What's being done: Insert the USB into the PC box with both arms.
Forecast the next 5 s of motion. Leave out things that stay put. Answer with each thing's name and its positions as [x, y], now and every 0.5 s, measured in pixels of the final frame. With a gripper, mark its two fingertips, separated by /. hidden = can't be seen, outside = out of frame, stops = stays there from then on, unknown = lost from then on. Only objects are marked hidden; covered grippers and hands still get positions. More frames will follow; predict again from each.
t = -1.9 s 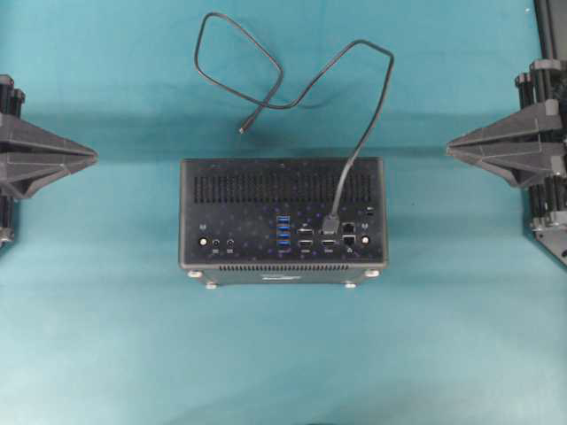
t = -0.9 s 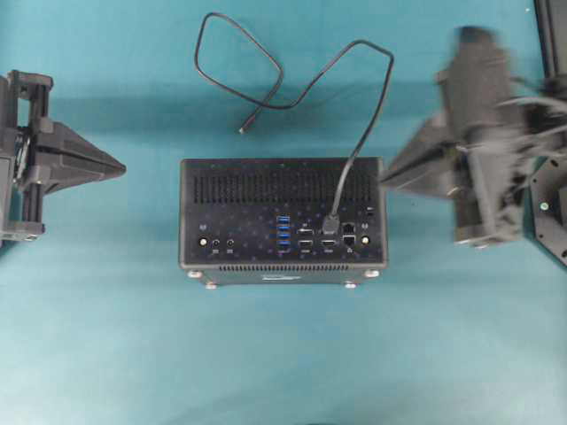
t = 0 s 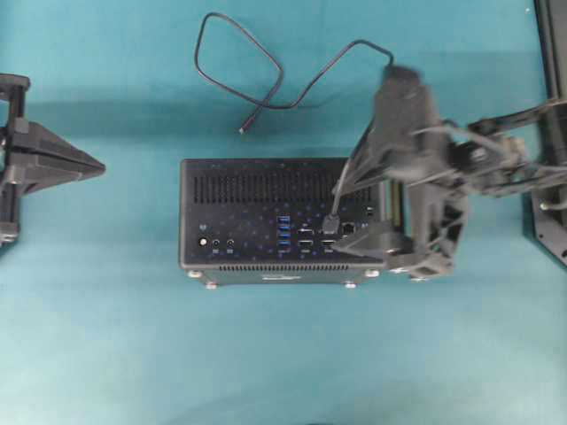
black USB cable: [297, 103] [292, 103] [288, 103] [286, 99] [282, 97] [279, 101] stops
robot's left gripper: [119, 189]/[119, 192] [109, 188]/[109, 191] [101, 190]/[100, 193] [99, 190]/[98, 193] [98, 190]/[98, 193] [97, 189]/[97, 192] [97, 190]/[97, 193] [97, 190]/[97, 193] [94, 191]/[94, 194] [94, 191]/[94, 194] [88, 190]/[88, 193]
robot's right gripper: [348, 267]/[349, 205] [338, 264]/[341, 208] [340, 256]/[343, 217] [330, 225]/[330, 217] [306, 220]/[306, 211] [295, 231]/[295, 223] [296, 233]/[297, 224] [302, 239]/[302, 231] [306, 229]/[306, 221] [302, 231]/[302, 223] [299, 237]/[300, 229]

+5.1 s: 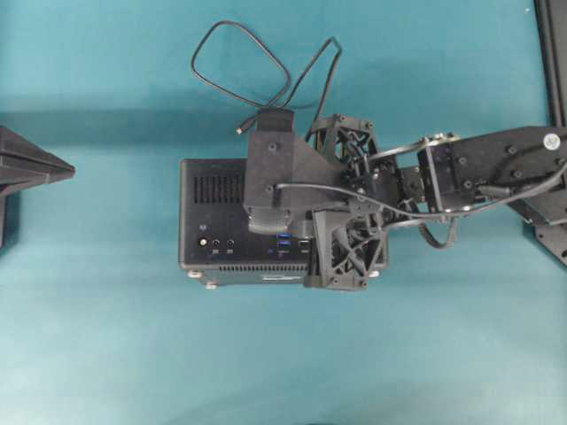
robot's right gripper: [300, 239]/[300, 231] [297, 236]/[298, 228] [298, 243]/[298, 235] [298, 245]/[298, 237] [300, 265]/[302, 224] [295, 255]/[297, 201] [293, 240]/[294, 206] [294, 229]/[294, 223] [296, 241]/[296, 234] [302, 236]/[303, 230] [302, 241]/[302, 235]

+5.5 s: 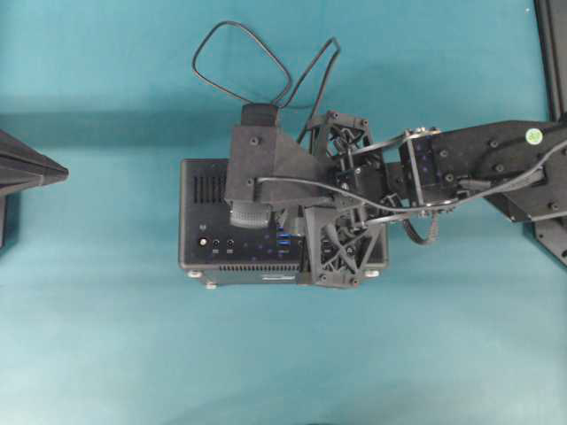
robot's right gripper: [302, 238]/[302, 231] [299, 245]/[300, 227] [295, 254]/[299, 211] [292, 244]/[295, 206] [293, 234]/[293, 225] [295, 237]/[296, 228] [298, 236]/[299, 227] [300, 236]/[301, 222] [300, 251]/[305, 203] [317, 257]/[322, 195] [350, 249]/[347, 181]

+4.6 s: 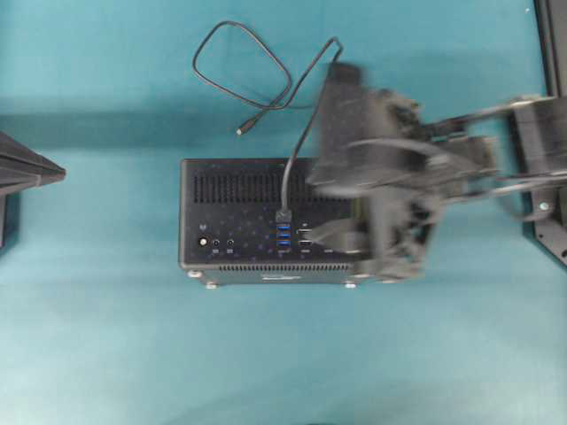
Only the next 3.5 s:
robot's left gripper: [79, 192]/[79, 195] [79, 193]/[79, 196] [74, 189]/[73, 191] [61, 183]/[61, 186] [67, 183]/[67, 185] [72, 182]/[72, 185] [78, 190]/[78, 193] unknown
robot's right gripper: [321, 258]/[324, 194] [354, 244]/[351, 174] [385, 227]/[380, 153] [460, 220]/[447, 148] [489, 228]/[477, 161] [499, 230]/[485, 165] [500, 237]/[484, 174] unknown

